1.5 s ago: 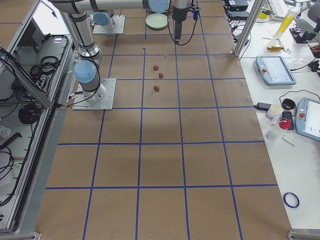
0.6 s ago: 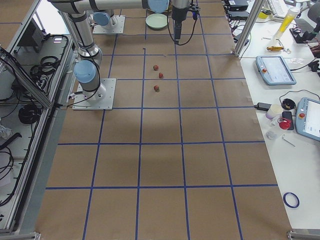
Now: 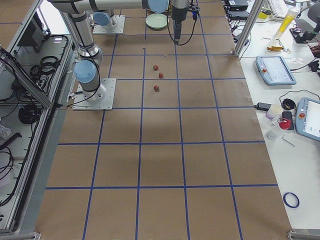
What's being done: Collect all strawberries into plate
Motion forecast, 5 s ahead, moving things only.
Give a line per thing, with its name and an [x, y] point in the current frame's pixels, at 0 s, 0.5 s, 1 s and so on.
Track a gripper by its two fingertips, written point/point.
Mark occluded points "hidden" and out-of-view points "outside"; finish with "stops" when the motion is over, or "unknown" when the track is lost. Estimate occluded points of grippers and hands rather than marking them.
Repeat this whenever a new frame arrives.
red strawberry: [157, 89] [157, 89] [157, 89] [157, 89] [157, 89] [157, 89] [157, 89] [159, 86] [163, 82] [167, 78] [166, 68]
robot's right gripper: [176, 35]/[176, 44] [176, 36]/[176, 45] [173, 46]/[173, 55] [169, 55]/[170, 64] [165, 63]/[166, 72] [159, 79]/[160, 90] [154, 83]/[155, 93] [156, 84]/[157, 93] [156, 87]/[157, 92] [166, 79]/[166, 83] [167, 53]/[167, 57]

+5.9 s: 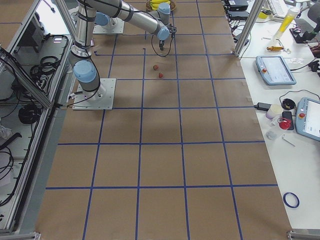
red strawberry: [161, 76] [161, 76] [161, 76] [161, 76] [162, 72] [166, 63] [167, 54] [164, 44] hidden hidden hidden
robot's right gripper: [163, 46]/[162, 49] [167, 45]/[166, 53] [163, 61]/[163, 70] [159, 71]/[159, 80] [160, 74]/[160, 81] [165, 69]/[165, 72] [169, 46]/[168, 49] [164, 38]/[163, 41] [167, 34]/[165, 41] [166, 50]/[165, 58] [157, 62]/[156, 70]

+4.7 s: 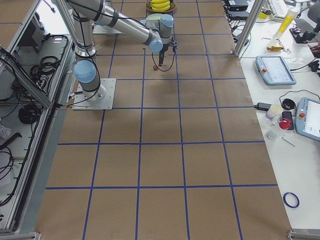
red strawberry: [155, 67] [158, 66] [161, 64] [163, 60] [165, 55] [167, 50] stops
robot's left gripper: outside/[171, 3] outside/[171, 3] outside/[171, 3] outside/[172, 3] outside/[172, 3] outside/[172, 3] outside/[172, 3] outside/[172, 3] outside/[172, 3] [173, 4]/[173, 11] [174, 23]/[175, 30]
robot's right gripper: [161, 57]/[160, 66] [155, 63]/[155, 71] [155, 66]/[155, 69] [168, 55]/[167, 58] [167, 50]/[166, 52] [170, 45]/[168, 53] [175, 50]/[175, 60] [179, 42]/[180, 53] [176, 38]/[177, 48] stops

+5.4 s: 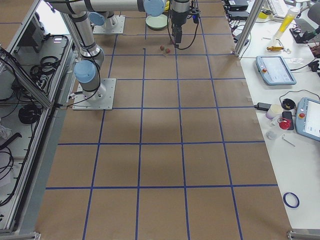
red strawberry: [171, 42] [171, 42] [171, 42] [171, 39] [168, 32] [159, 22] [155, 20] [153, 22] [151, 24] stops
robot's left gripper: [172, 29]/[173, 36] [171, 35]/[172, 42] [172, 39]/[173, 45] [172, 41]/[173, 44] [168, 30]/[168, 33] [159, 19]/[158, 21] [158, 16]/[157, 20] [162, 22]/[163, 30] [161, 36]/[163, 43] [161, 43]/[162, 49] [162, 47]/[163, 51]

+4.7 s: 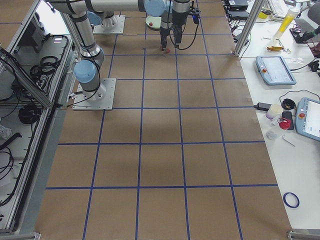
red strawberry: [162, 48] [163, 42] [164, 36] [160, 30] [156, 24] [154, 22] stops
red strawberry: [167, 50] [167, 50] [167, 50] [167, 50] [167, 50] [167, 50] [167, 50] [168, 50] [168, 50] [169, 48] [165, 34]
robot's left gripper: [162, 45]/[163, 51] [162, 48]/[163, 51] [164, 34]/[165, 37] [162, 14]/[162, 17] [157, 16]/[157, 20] [161, 16]/[161, 23] [167, 27]/[169, 34] [166, 42]/[169, 48] [165, 48]/[167, 54] [169, 49]/[170, 51] [167, 32]/[167, 35]

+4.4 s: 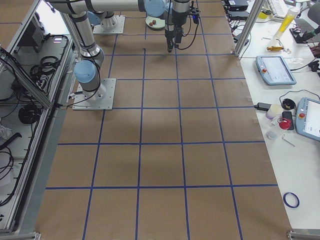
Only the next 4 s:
red strawberry: [169, 50] [166, 36] [163, 22] [155, 18] [153, 17] stops
robot's left gripper: [169, 50]/[169, 52] [168, 35]/[168, 38] [163, 19]/[163, 22] [161, 14]/[160, 18] [168, 3]/[167, 10] outside outside outside outside

